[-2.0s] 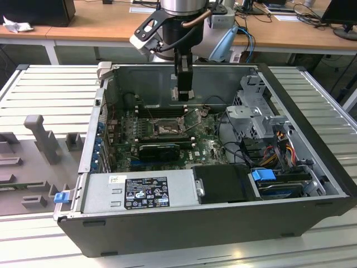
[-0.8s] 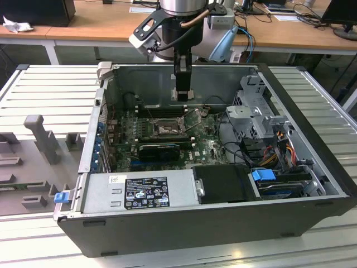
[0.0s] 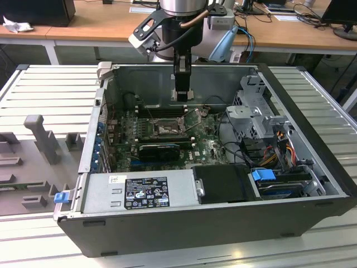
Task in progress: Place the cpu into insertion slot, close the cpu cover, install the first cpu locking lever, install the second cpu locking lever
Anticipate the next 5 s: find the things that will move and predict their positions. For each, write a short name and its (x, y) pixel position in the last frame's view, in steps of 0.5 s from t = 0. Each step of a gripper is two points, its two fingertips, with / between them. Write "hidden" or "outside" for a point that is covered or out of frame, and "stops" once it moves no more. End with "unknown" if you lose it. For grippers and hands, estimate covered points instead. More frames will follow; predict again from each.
square silver CPU: (182, 94) (182, 95) (182, 95) (182, 95) (182, 95) (182, 95) (181, 96) (181, 99) (180, 102) (179, 103) (177, 104)
gripper: (183, 102)/(182, 90) (182, 102)/(183, 90) (182, 102)/(183, 90) (182, 102)/(183, 90) (182, 102)/(183, 91) (181, 103)/(183, 91) (180, 104)/(183, 92) (181, 107)/(181, 95) (180, 109)/(180, 98) (180, 112)/(178, 100) (179, 113)/(176, 101)

